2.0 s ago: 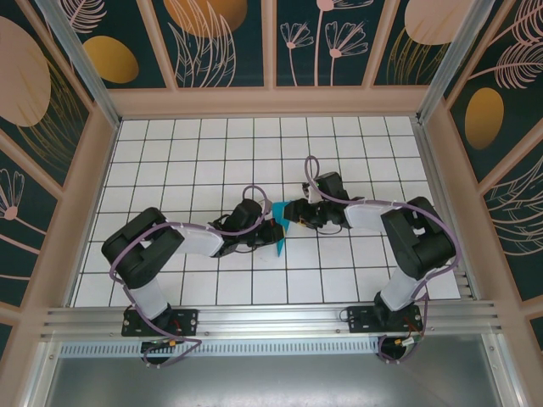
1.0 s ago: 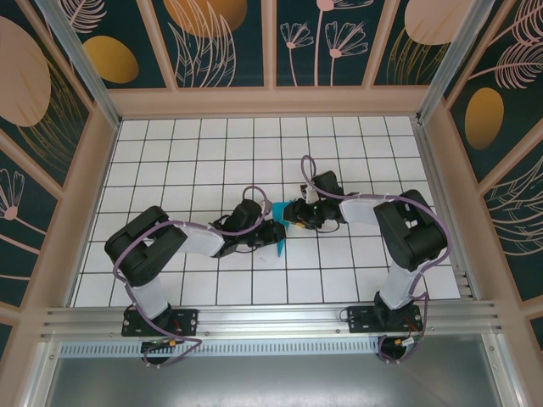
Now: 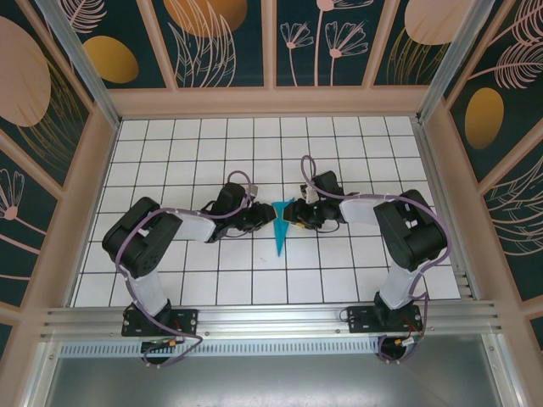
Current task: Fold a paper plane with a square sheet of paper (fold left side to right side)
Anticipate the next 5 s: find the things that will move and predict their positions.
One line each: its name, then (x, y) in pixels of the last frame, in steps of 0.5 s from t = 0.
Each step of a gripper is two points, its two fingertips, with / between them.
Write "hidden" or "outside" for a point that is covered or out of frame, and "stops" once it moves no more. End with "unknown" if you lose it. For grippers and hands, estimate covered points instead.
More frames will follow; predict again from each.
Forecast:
robot's left gripper: (273, 218)/(277, 216) (276, 216)/(280, 213) (278, 216)/(279, 215) (276, 217)/(276, 217) (275, 217)/(275, 216) (275, 216)/(275, 216) (275, 216)/(275, 216) (274, 216)/(275, 216) (274, 216)/(275, 216) (274, 216)/(274, 216) (256, 209)/(260, 206)
robot's right gripper: (283, 218)/(292, 222) (283, 218)/(292, 222) (283, 219)/(292, 222) (282, 218)/(292, 222) (283, 218)/(293, 222) (281, 213)/(285, 215) (277, 219)/(281, 221) stops

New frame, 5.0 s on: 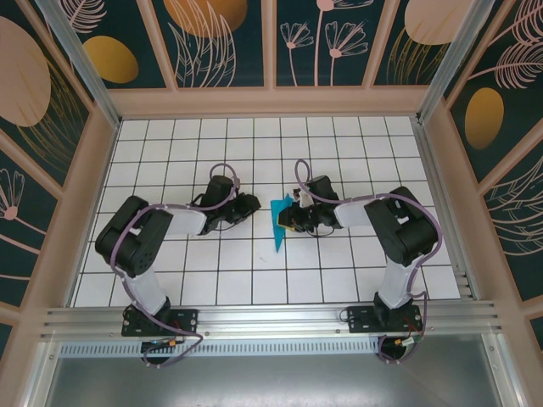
robot's left gripper: (256, 209)/(260, 206) (270, 232)/(275, 229) (281, 239)/(286, 236) stops
robot's right gripper: (277, 223)/(281, 225) (277, 222)/(281, 225) (277, 222)/(281, 225) (277, 222)/(281, 225) (277, 222)/(281, 225) (278, 219)/(282, 221) (286, 215)/(287, 215) (284, 222)/(284, 222) (284, 219)/(285, 219) (284, 215)/(284, 215) (288, 205)/(288, 205)

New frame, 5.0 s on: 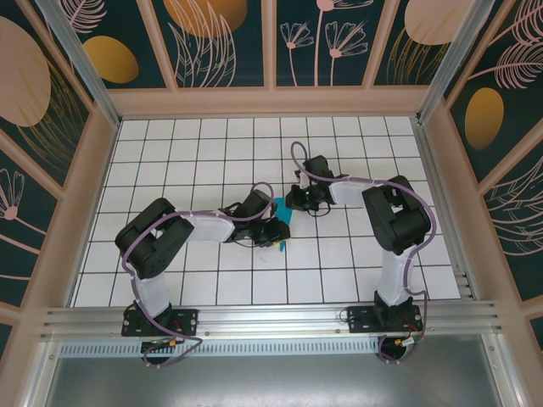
robot's left gripper: (283, 240)/(289, 238) (284, 240)/(289, 237) (284, 238)/(289, 236) (284, 238)/(289, 236) (282, 237)/(288, 235) (282, 228)/(289, 226) (286, 225)/(292, 224) (285, 232)/(291, 231) (286, 233)/(291, 233) (285, 238)/(290, 238) (285, 242)/(290, 242)
robot's right gripper: (288, 205)/(288, 205) (290, 197)/(290, 197) (298, 187)/(299, 187) (289, 190)/(290, 190) (285, 205)/(286, 206) stops

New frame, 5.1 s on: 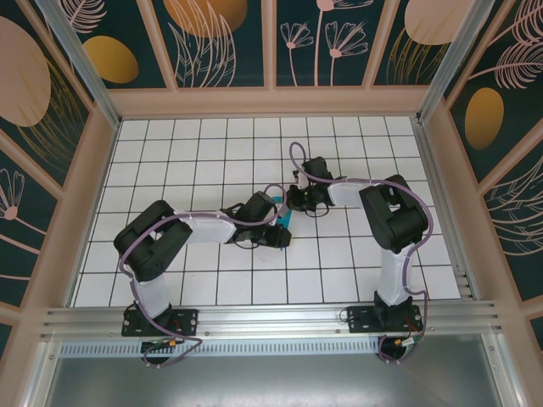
robot's left gripper: (285, 242)/(290, 243) (284, 246)/(289, 246) (282, 256)/(287, 257) (285, 246)/(289, 246) (286, 236)/(290, 237) (285, 244)/(289, 245) (287, 246)/(291, 247) (253, 206)/(262, 206) (236, 196)/(247, 194) (228, 192)/(240, 190) (224, 190)/(236, 187)
robot's right gripper: (283, 205)/(285, 206) (283, 205)/(284, 206) (282, 205)/(284, 205) (282, 205)/(284, 205) (282, 204)/(284, 205) (282, 204)/(283, 205) (281, 199)/(285, 200) (288, 182)/(299, 183) (283, 202)/(294, 204) (286, 206)/(287, 206) (292, 213)/(292, 213)

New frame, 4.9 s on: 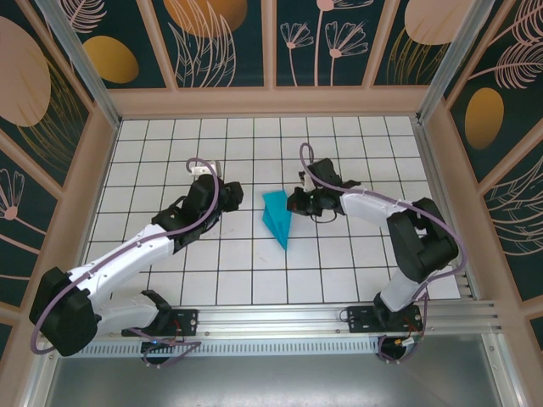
blue folded paper: (277, 216) (282, 219) (287, 222) (289, 223) (288, 219) (281, 202) (271, 186) stops
robot's left gripper: (224, 189)/(237, 187) (221, 190)/(236, 187) (210, 193)/(238, 186) (210, 193)/(239, 186) (210, 193)/(239, 186) (207, 190)/(235, 183) (205, 191)/(234, 184) (205, 192)/(233, 185) (204, 192)/(233, 185) (194, 188)/(223, 179) (144, 185)/(175, 170)
robot's right gripper: (288, 207)/(288, 208) (295, 209)/(305, 211) (289, 225)/(304, 225) (287, 237)/(303, 236) (291, 234)/(295, 234) (282, 206)/(282, 206) (273, 195)/(273, 195) (273, 199)/(276, 199) (272, 199)/(280, 199) (275, 174)/(292, 173) (344, 172)/(373, 177)

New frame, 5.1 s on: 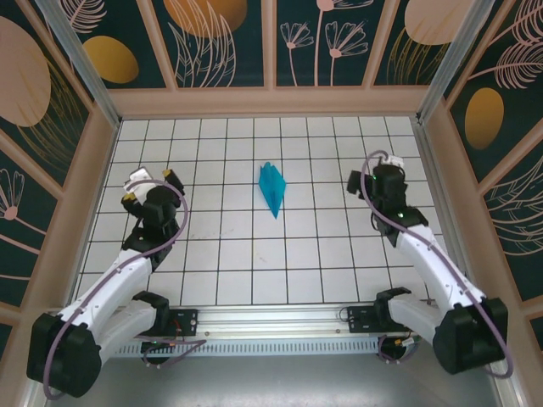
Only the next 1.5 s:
robot's left gripper: (134, 191)/(164, 174) (129, 200)/(159, 186) (138, 196)/(168, 188) (135, 191)/(165, 182)
robot's right gripper: (358, 175)/(389, 183) (377, 195)/(406, 205) (366, 187)/(394, 192) (366, 184)/(394, 188)

